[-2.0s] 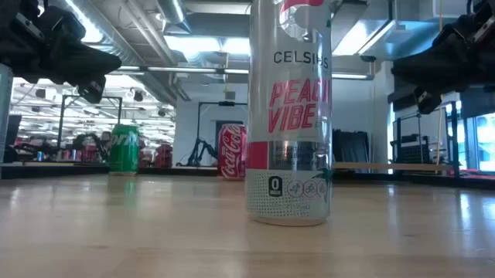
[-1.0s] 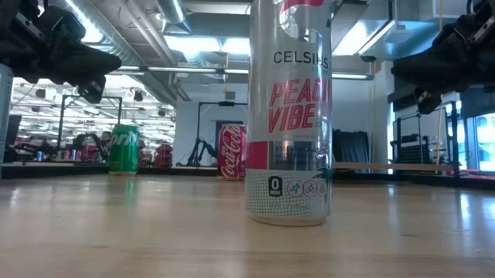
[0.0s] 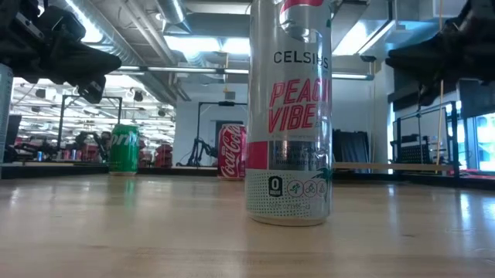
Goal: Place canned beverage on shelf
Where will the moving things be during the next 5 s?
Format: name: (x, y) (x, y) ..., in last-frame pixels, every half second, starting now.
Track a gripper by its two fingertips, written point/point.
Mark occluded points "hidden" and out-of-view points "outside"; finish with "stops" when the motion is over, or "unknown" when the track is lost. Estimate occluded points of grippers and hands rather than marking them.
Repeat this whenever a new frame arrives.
silver Celsius Peach Vibe can: hidden hidden hidden hidden hidden hidden hidden hidden (337, 86) (370, 95) (386, 110)
robot's left gripper: (119, 63)/(118, 62) (127, 28)/(127, 27) (137, 27)/(137, 26) (150, 30)/(149, 29) (149, 27)/(149, 26) (149, 28)/(149, 27) (149, 27)/(149, 26) (149, 28)/(149, 27) (150, 29)/(149, 28) stops
robot's right gripper: (387, 58)/(385, 62) (385, 64)/(385, 68) (364, 32)/(364, 36) (298, 26)/(301, 39) (254, 70)/(266, 85) (253, 99)/(264, 110) (254, 107)/(261, 112) (279, 70)/(284, 77) (326, 59)/(330, 64) (359, 77)/(365, 79) (373, 93)/(381, 96)

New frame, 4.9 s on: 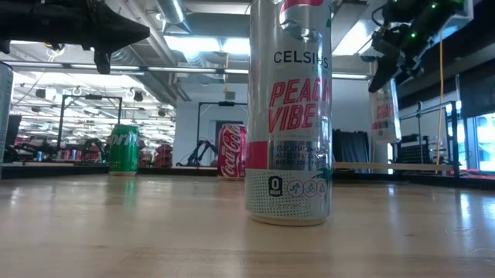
silver Celsius Peach Vibe can: (384, 109) (392, 114) (397, 119) (394, 126) (393, 130) stops
robot's left gripper: (150, 32)/(150, 31) (150, 33)/(150, 32) (150, 34)/(150, 33) (150, 34)/(150, 33) (150, 34)/(150, 33) (150, 34)/(150, 33) (150, 35)/(150, 34) (153, 38)/(152, 22) (159, 42)/(152, 21) (183, 4)/outside outside
robot's right gripper: (371, 91)/(378, 94) (381, 91)/(388, 95) (381, 100)/(389, 102) (381, 106)/(389, 108) (377, 114)/(384, 114) (376, 115)/(389, 115) (371, 87)/(383, 88) (330, 37)/(335, 49) outside/(303, 23) outside outside

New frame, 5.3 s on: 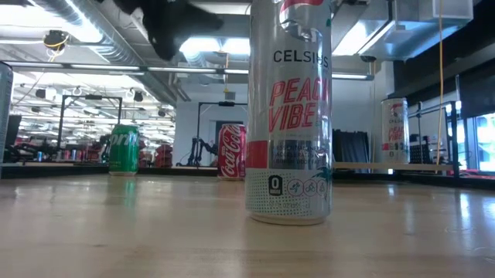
silver Celsius Peach Vibe can: (289, 110) (289, 110) (290, 109) (291, 109) (294, 98) (327, 57) (366, 58) (400, 93) (407, 125) stops
robot's left gripper: (220, 25)/outside (216, 41)/(206, 3) (216, 41)/(205, 3) (215, 43)/(204, 5) (215, 38)/outside outside (209, 1)/outside (215, 12)/outside stops
robot's right gripper: outside outside/(268, 27) outside/(269, 22) outside/(270, 49) (294, 29)/(277, 56) outside/(317, 16) (366, 28)/(362, 37) (396, 71)/(393, 74) (396, 103)/(395, 104) stops

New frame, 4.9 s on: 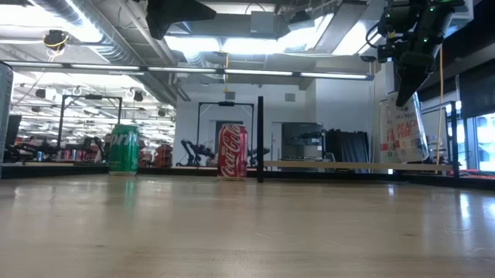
robot's left gripper: (215, 12)/outside (215, 11)/outside (215, 11)/outside (227, 25)/(231, 2) (222, 74)/(228, 58) (220, 86)/(226, 76) (221, 106)/(232, 100) (217, 109)/(230, 103) (225, 122)/(234, 114) (232, 134)/(237, 129) (232, 142)/(236, 139)
robot's right gripper: (397, 105)/(398, 106) (403, 111)/(404, 110) (397, 93)/(399, 92) (356, 38)/(359, 53) (330, 33)/(336, 50) (311, 39)/(319, 54) (315, 43)/(320, 57) stops

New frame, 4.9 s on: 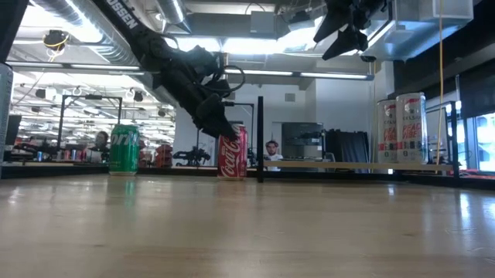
red Coca-Cola can: (232, 152) (232, 147) (227, 109) (247, 97) (278, 124) (282, 145) (282, 145) (282, 145) (279, 146) (279, 146) (283, 143)
robot's left gripper: (232, 142)/(236, 138) (230, 138)/(235, 135) (225, 96)/(229, 89) (240, 79)/(247, 68) (270, 119)/(283, 109) (273, 128)/(289, 118) (279, 97)/(294, 77) (206, 89)/(208, 71) (159, 103)/(152, 83) stops
robot's right gripper: (315, 43)/(323, 59) (316, 44)/(323, 59) (318, 41)/(321, 57) (324, 49)/(319, 66) (324, 72)/(317, 86) (328, 78)/(320, 91) (325, 66)/(315, 83) (288, 77)/(283, 93) (267, 115)/(271, 127) (267, 119)/(270, 128) (269, 132)/(275, 143)

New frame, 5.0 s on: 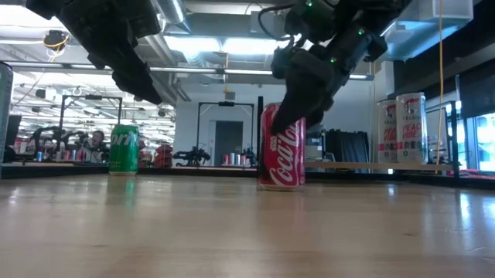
red Coca-Cola can: (282, 146) (295, 106) (337, 103) (350, 118) (354, 135) (356, 137) (357, 137) (359, 133) stops
robot's left gripper: (160, 102)/(151, 84) (162, 101)/(155, 82) (178, 86)/(174, 63) (180, 85)/(183, 61) (184, 79)/(188, 53) stops
robot's right gripper: (271, 133)/(277, 144) (283, 87)/(287, 102) (327, 93)/(331, 99) (341, 110)/(344, 112) (343, 130)/(346, 130) (343, 131)/(347, 130) (347, 130)/(351, 129) (349, 127)/(353, 127) (349, 128)/(354, 128) (350, 128)/(355, 128) (350, 133)/(356, 132)

